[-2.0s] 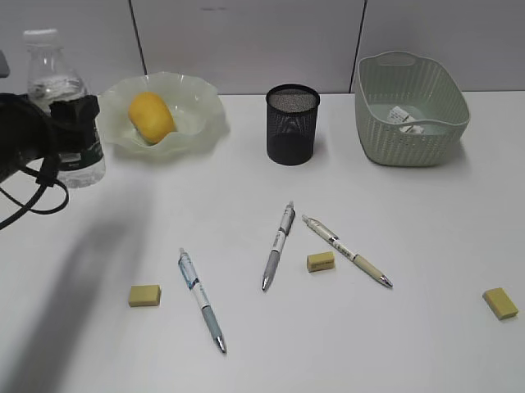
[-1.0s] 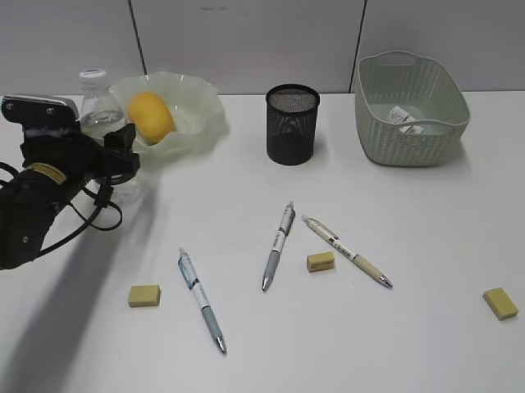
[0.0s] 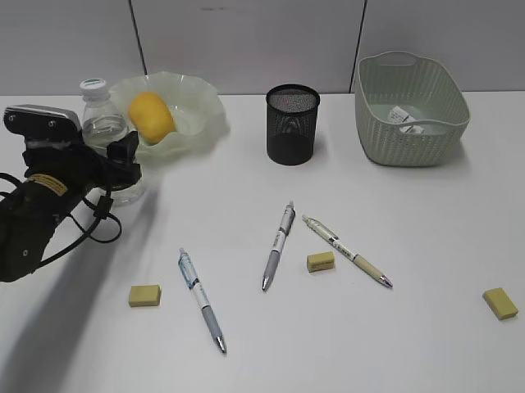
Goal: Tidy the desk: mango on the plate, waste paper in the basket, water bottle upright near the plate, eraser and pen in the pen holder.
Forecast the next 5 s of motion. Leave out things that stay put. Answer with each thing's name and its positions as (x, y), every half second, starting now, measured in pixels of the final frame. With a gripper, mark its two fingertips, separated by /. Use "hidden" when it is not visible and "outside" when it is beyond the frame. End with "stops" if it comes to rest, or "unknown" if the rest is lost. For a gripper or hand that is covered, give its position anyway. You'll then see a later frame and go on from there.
robot's left gripper: (98, 132)/(135, 138) (100, 137)/(139, 143) (77, 139)/(120, 147) (26, 109)/(75, 115) outside/(43, 121) outside outside outside stops

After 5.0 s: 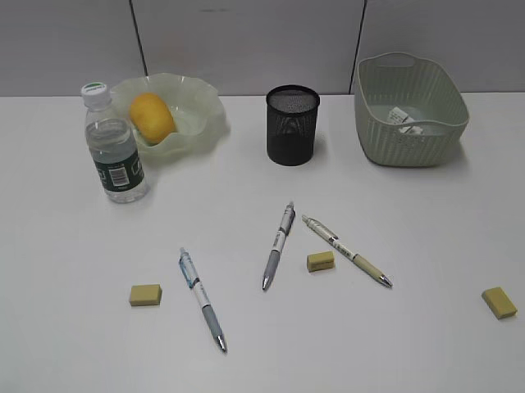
robot's right gripper: outside outside outside outside outside (456, 112)/(497, 104) (360, 169)/(391, 157) (348, 202)/(377, 190) (333, 220)/(361, 206) (329, 229)/(357, 215) (330, 244)/(356, 227)

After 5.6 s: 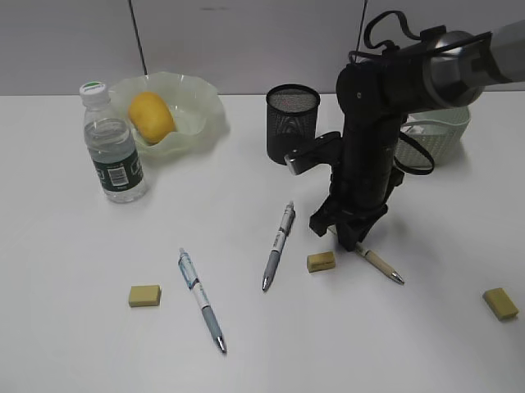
beige and white pen: (361, 251) (353, 212) (325, 142) (309, 100) (301, 76) (293, 52) (290, 61) (291, 83) (300, 110) (302, 114) (302, 114)
robot's right gripper: (347, 243)/(354, 239) (345, 214)/(352, 210) (318, 139)/(326, 137) (287, 46)/(296, 44) (277, 31)/(285, 29) (286, 39)/(294, 37) (287, 61)/(295, 59) (284, 73)/(296, 71) (278, 82)/(305, 77) (300, 78)/(331, 73) (416, 74)/(454, 73)

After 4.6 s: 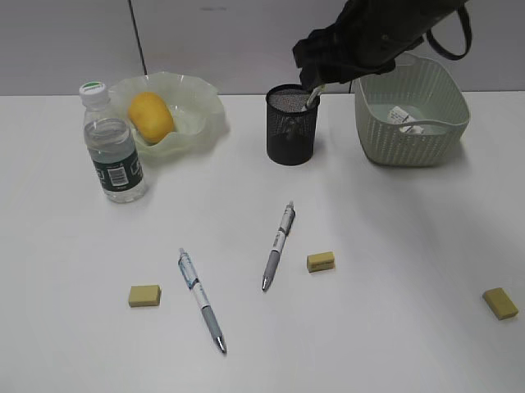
robot's left gripper: outside outside outside outside outside outside outside outside outside outside/(35, 240) (149, 195)/(185, 197)
robot's right gripper: (309, 81)/(341, 75) (450, 80)/(489, 78) outside outside stops

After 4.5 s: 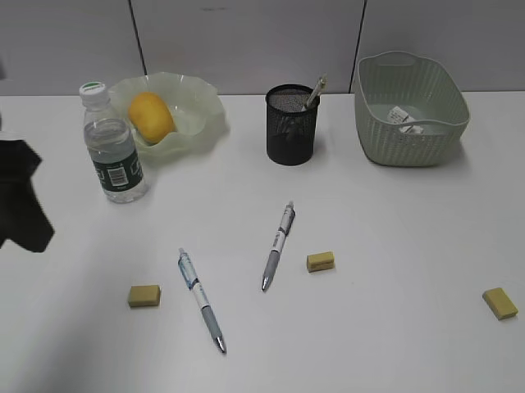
gray and white pen: (278, 246) (278, 246) (278, 246) (278, 246) (278, 246) (278, 246) (273, 244) (269, 233) (270, 220) (273, 189) (277, 87)
robot's left gripper: outside/(41, 238) (154, 193)/(190, 195) (236, 194)/(266, 199) (248, 227)/(276, 236) (256, 236)/(283, 247) (265, 233)/(289, 243) (266, 238)/(281, 244) (267, 239)/(273, 242) (270, 216)/(277, 219) (272, 183)/(279, 185) (282, 79)/(290, 80)

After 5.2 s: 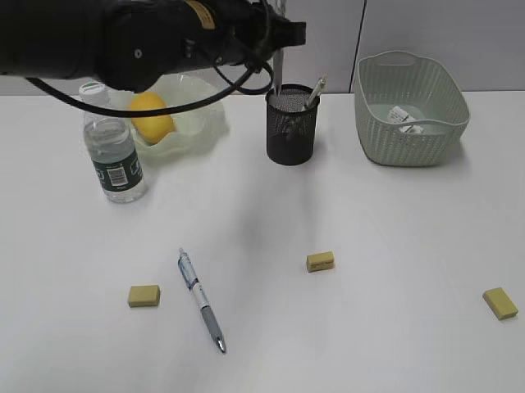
gray and white pen: (279, 39) (278, 19) (288, 49) (289, 74) (290, 113) stops
robot's left gripper: (279, 31)/(287, 30) (278, 16)/(285, 16) (288, 46)/(295, 46) (291, 74)/(296, 74) (285, 85)/(303, 86) (276, 82)/(306, 86) (229, 51)/(265, 55) (148, 88)/(191, 91) outside/(35, 54) outside outside

